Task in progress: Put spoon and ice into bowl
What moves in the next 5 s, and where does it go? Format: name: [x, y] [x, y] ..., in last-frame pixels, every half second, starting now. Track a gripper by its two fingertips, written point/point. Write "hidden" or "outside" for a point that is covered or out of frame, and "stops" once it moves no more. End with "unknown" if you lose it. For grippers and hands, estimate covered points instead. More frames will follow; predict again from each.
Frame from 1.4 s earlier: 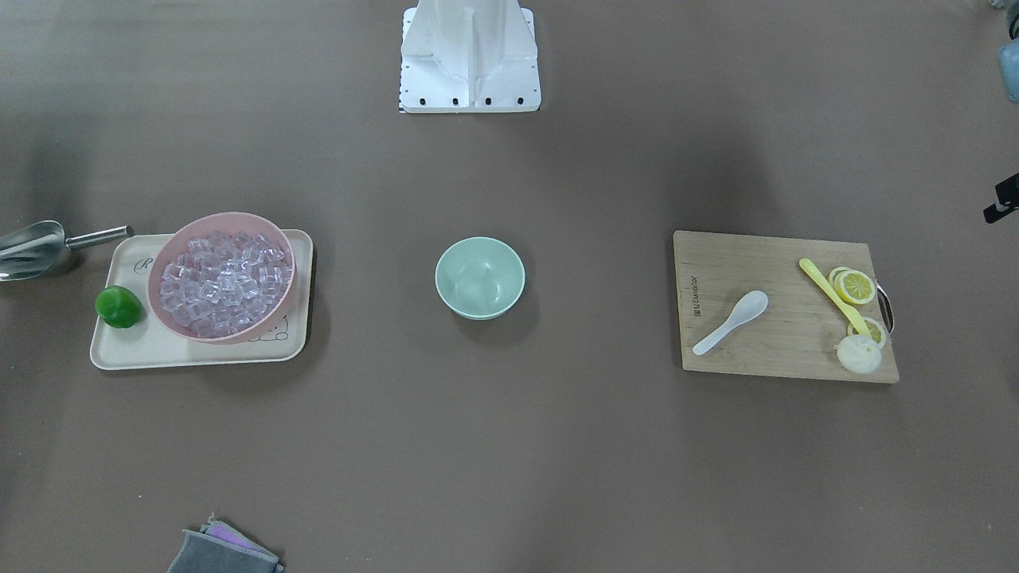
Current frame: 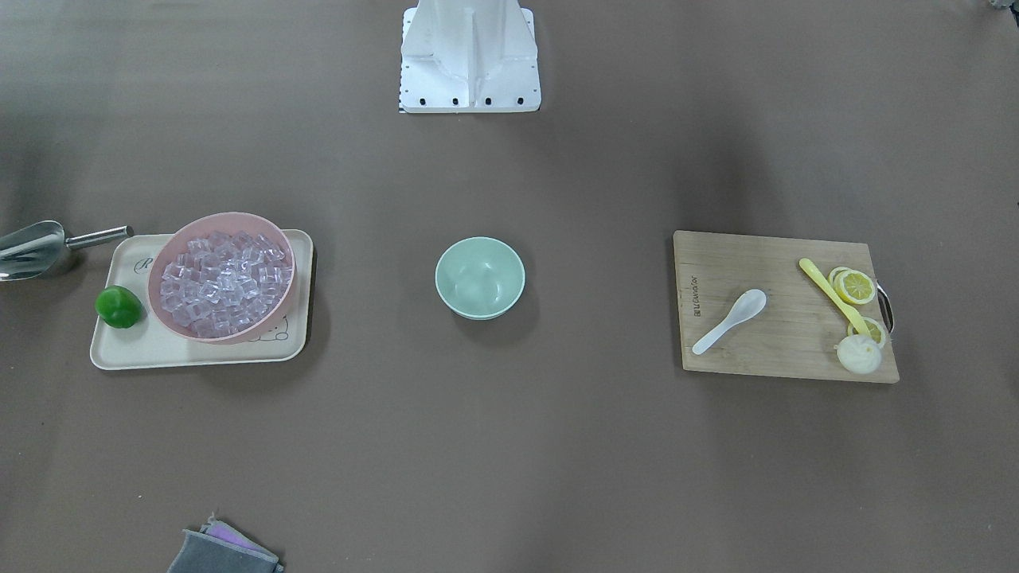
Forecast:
robot's left gripper: outside outside outside outside outside/[1014, 254] [948, 310]/[884, 283] [811, 334]/[764, 303] [769, 349]/[731, 318] [749, 344]/[715, 315] [732, 335]/[706, 314] [718, 325]/[714, 322]
robot's right gripper: outside outside outside outside outside [97, 307]/[23, 321] [195, 287]/[126, 308] [226, 269]/[160, 294] stops

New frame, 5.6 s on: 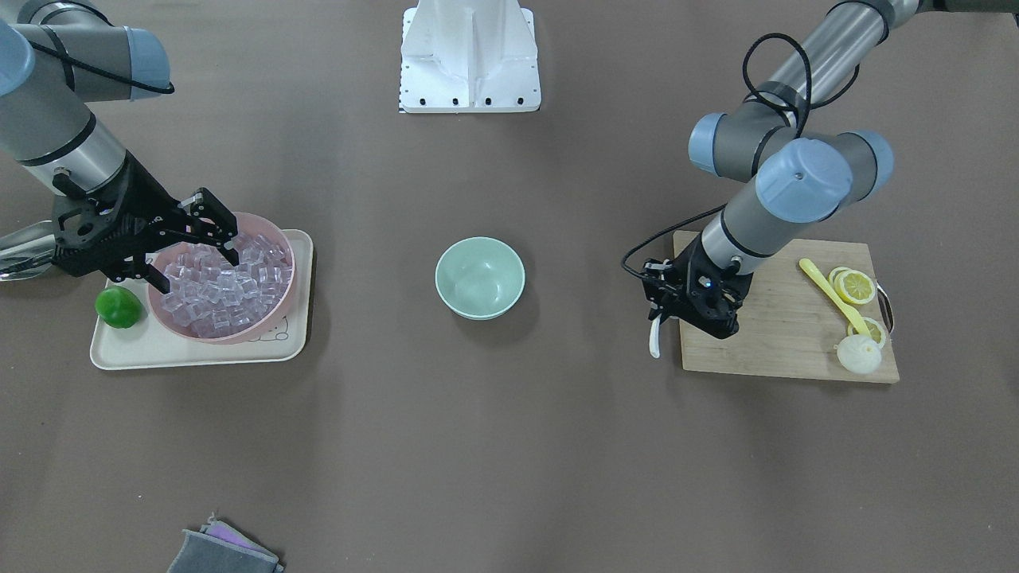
white ceramic spoon: [664, 314] [579, 308] [494, 303] [480, 311] [469, 320] [475, 311] [477, 305] stops
clear ice cube: [228, 280] [228, 280] [228, 280] [228, 280] [228, 280] [228, 280] [228, 280] [235, 279] [325, 270] [416, 260] [467, 257]
robot's left gripper: [657, 318]/[654, 316] [558, 300]/[554, 298] [490, 303]/[486, 301] [467, 311]/[463, 310] [465, 312]/[459, 310] [490, 317]/[436, 299] [495, 320]/[436, 300] [507, 327]/[446, 308] [627, 316]/[568, 293] [803, 304]/[748, 278] [862, 289]/[809, 264]
robot's right gripper: [235, 265]/[171, 290] [253, 265]/[193, 288] [260, 264]/[203, 285] [254, 265]/[203, 283] [254, 265]/[207, 281] [252, 271]/[213, 284] [246, 275]/[218, 284] [237, 277]/[223, 282] [275, 270]/[260, 275] [422, 256]/[408, 260] [484, 261]/[469, 264]

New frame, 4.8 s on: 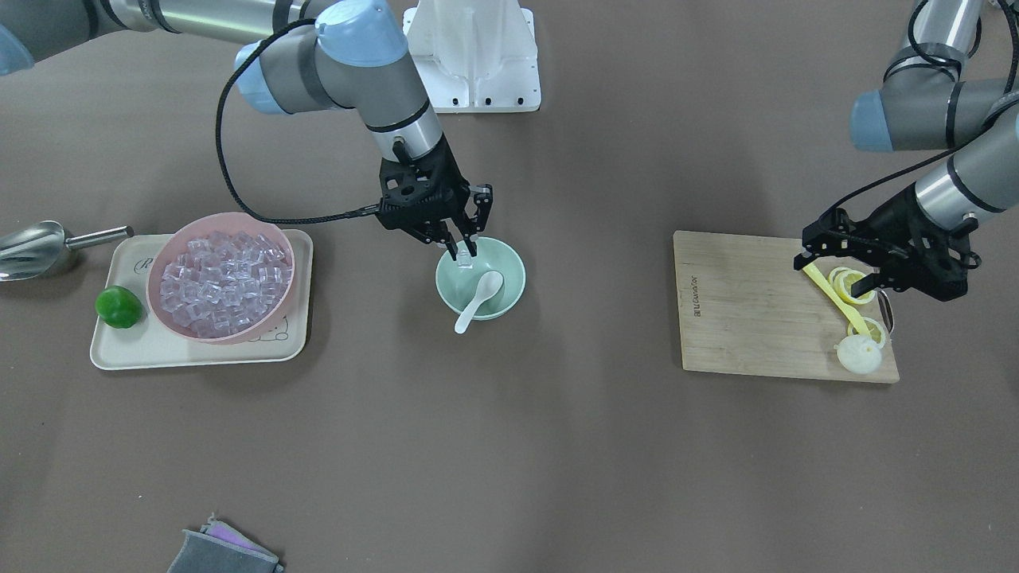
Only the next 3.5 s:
clear ice cube: [463, 255] [471, 260] [479, 266] stops
robot's left gripper: [847, 293]/[794, 267] [865, 288]/[812, 265] [909, 302]/[852, 286] [1009, 298]/[946, 288] outside/[993, 280] outside/[1007, 267] outside/[997, 251] outside/[994, 237]
robot's right gripper: [471, 260]/[457, 263] [491, 255]/[461, 261] [396, 268]/[336, 282] [110, 312]/[34, 332] outside outside outside outside

